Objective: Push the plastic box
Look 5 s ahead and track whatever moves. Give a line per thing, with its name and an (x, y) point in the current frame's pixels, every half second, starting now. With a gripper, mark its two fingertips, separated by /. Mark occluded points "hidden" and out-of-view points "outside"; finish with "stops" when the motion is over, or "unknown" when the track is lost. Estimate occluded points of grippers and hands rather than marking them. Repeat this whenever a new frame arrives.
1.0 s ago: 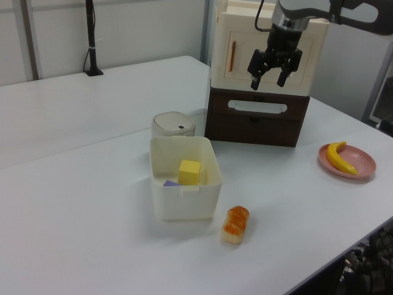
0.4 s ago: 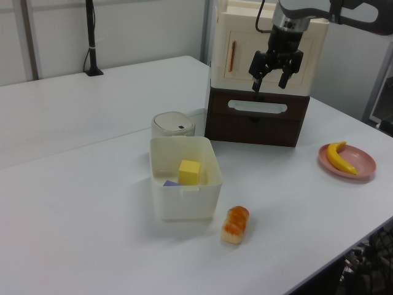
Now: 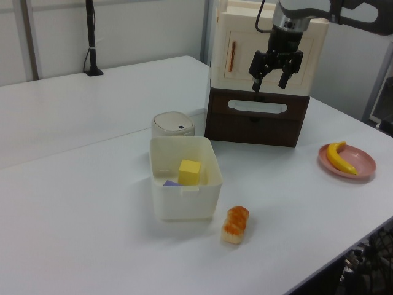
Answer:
white plastic box: (185, 178) (185, 178) (185, 178) (185, 178) (185, 178) (185, 178) (185, 178) (185, 178) (185, 178) (182, 178) (165, 178)
gripper: (281, 88)/(257, 91) (281, 88)/(257, 91) (281, 88)/(257, 91) (279, 91)/(258, 96) (272, 112)/(270, 124) (266, 131)/(272, 145) (248, 149)/(255, 164) (241, 156)/(249, 172) (230, 160)/(235, 178) (221, 162)/(224, 181) (203, 160)/(206, 180)

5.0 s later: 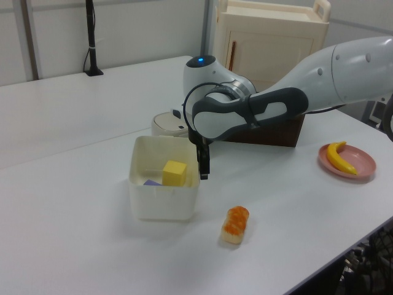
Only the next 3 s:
white plastic box: (164, 178) (152, 178) (146, 177) stops
gripper: (202, 159)/(205, 179) (190, 154)/(192, 174) (184, 148)/(185, 169) (212, 118)/(209, 138) (261, 92)/(239, 102) (272, 93)/(245, 95) (274, 94)/(248, 96)

